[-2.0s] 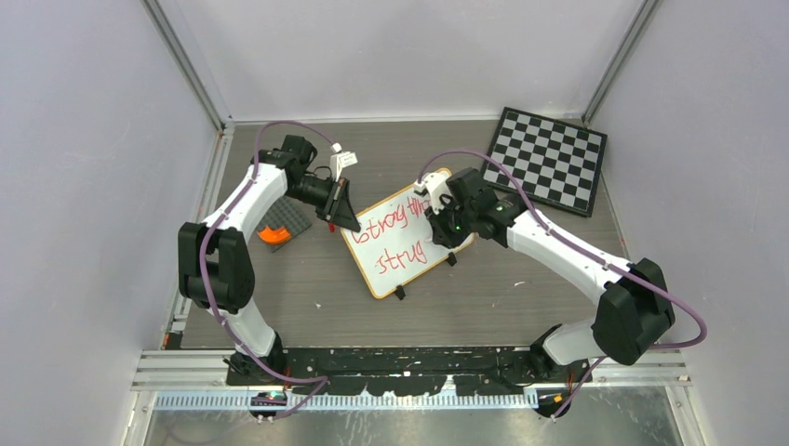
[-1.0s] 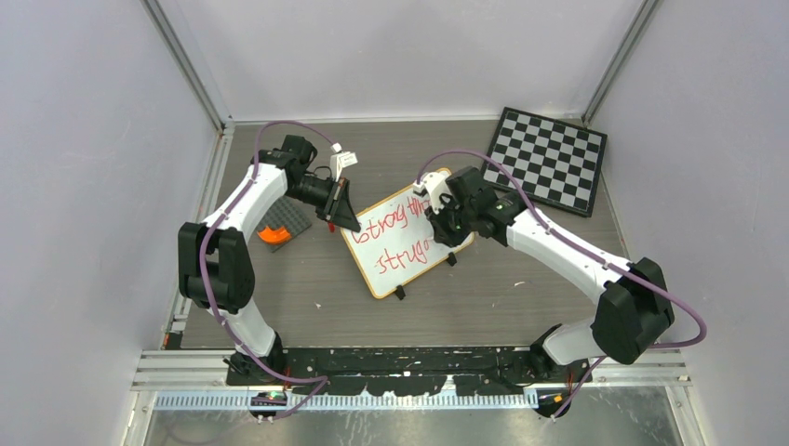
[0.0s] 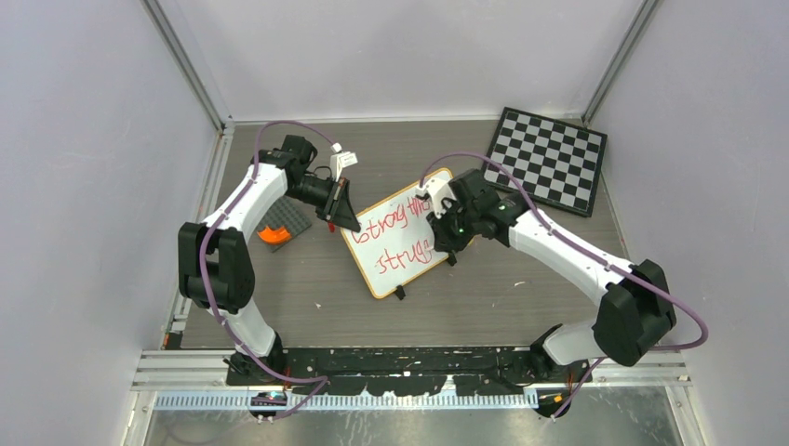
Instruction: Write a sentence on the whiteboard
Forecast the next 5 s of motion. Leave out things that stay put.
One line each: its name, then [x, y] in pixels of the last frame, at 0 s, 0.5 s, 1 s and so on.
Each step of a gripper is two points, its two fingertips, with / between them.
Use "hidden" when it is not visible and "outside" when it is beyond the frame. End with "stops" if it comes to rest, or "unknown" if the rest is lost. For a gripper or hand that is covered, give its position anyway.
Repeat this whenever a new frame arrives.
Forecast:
white marker pen: [436, 248] [441, 234] [443, 241] [446, 245] [445, 240] [452, 237] [452, 239] [452, 243] [453, 243] [458, 235] [458, 231]
robot's right gripper: [438, 247]/[440, 245] [442, 233]/[444, 230] [444, 239]/[446, 237] [449, 247]/[452, 244] [447, 238]/[450, 236] [454, 235]/[456, 233] [451, 230]/[454, 228] [451, 242]/[453, 240] [456, 243]/[458, 241] [461, 234]/[463, 231] [459, 229]/[462, 227]

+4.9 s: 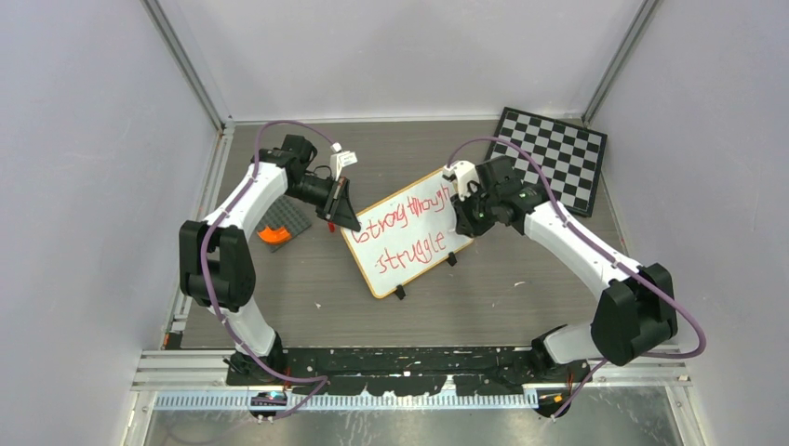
white marker pen: [459, 232] [457, 230] [457, 236] [456, 240] [459, 240] [466, 234] [465, 227] [464, 221] [469, 211] [476, 199] [475, 198]
robot's left gripper: [360, 228]/[360, 228] [360, 228]/[360, 228] [360, 228]/[360, 228] [360, 228]/[360, 228] [360, 228]/[360, 228] [360, 228]/[360, 228] [360, 228]/[360, 228] [346, 208]/[356, 211] [288, 183]/[303, 193] [314, 207]/[318, 222] [329, 219]/[326, 236]
robot's right gripper: [460, 230]/[462, 228] [458, 228]/[461, 226] [459, 234]/[461, 232] [461, 238]/[464, 236] [456, 243]/[458, 240] [468, 236]/[471, 234] [467, 239]/[470, 237] [458, 224]/[461, 222] [463, 209]/[465, 207] [470, 201]/[472, 201] [468, 201]/[470, 201]

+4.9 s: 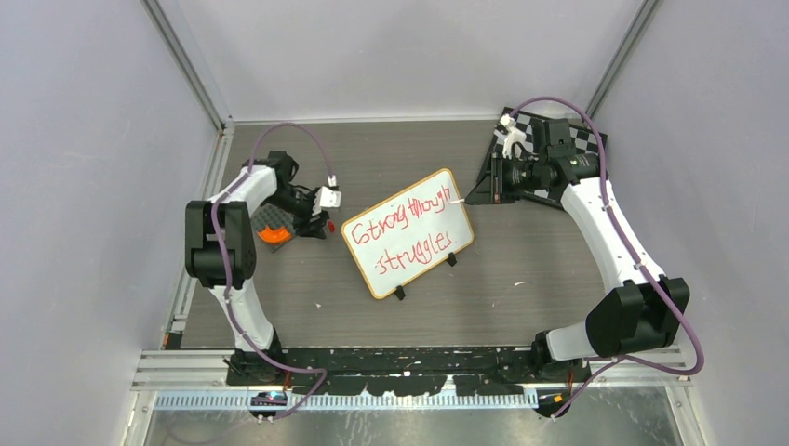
white marker pen: [475, 198] [474, 199] [473, 200] [466, 172] [452, 145] [419, 132] [409, 134] stops
red marker cap: [332, 227] [332, 227] [332, 227] [317, 176] [311, 131] [344, 126] [363, 128] [372, 130] stops
robot's left gripper: [328, 219]/[325, 237] [332, 219]/[329, 234] [334, 227]/[333, 232] [305, 191]/[307, 194] [303, 124]/[305, 124] [352, 127]/[351, 124] [357, 125]/[355, 122] [368, 130]/[366, 127] stops
robot's right gripper: [468, 201]/[471, 201] [467, 202]/[469, 202] [466, 202]/[468, 202] [464, 189]/[466, 189] [449, 141]/[450, 143] [410, 134]/[411, 135] [405, 134]/[406, 136] stops

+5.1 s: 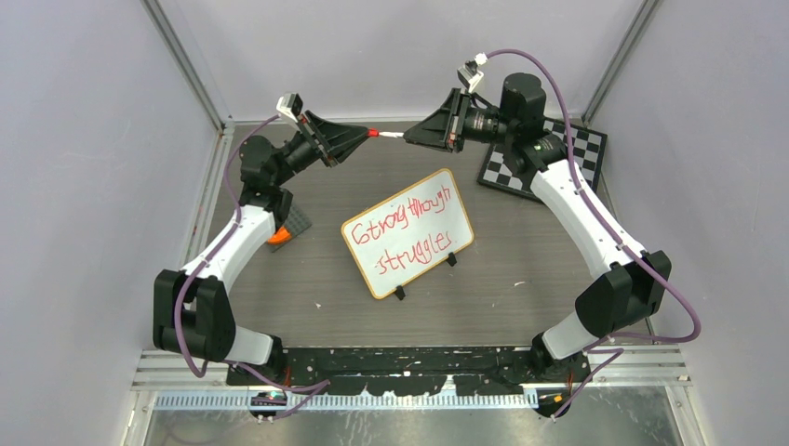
white marker pen: [406, 136] [409, 138] [414, 137] [416, 136] [390, 141] [318, 157] [287, 214] [294, 267] [296, 276] [304, 278] [308, 278]
red marker cap: [372, 132] [378, 136] [386, 136] [388, 135] [365, 137] [301, 149] [279, 201] [295, 249] [304, 257] [315, 261] [320, 260]
robot's left gripper: [368, 132]/[367, 129] [376, 135]/[375, 132] [385, 136]/[384, 133] [390, 136]/[389, 133] [366, 131]/[365, 128] [276, 118]/[278, 117] [276, 204]/[279, 205] [303, 251]/[305, 252] [308, 253]/[311, 254] [307, 251]/[320, 256] [287, 202]/[315, 211]
robot's right gripper: [405, 137]/[406, 138] [403, 138]/[404, 140] [401, 139]/[402, 141] [402, 140]/[403, 141] [397, 139]/[407, 145] [448, 131]/[464, 138] [461, 170]/[480, 173] [472, 183]/[492, 185] [482, 185]/[503, 188] [483, 186]/[504, 190] [513, 187]/[537, 190]

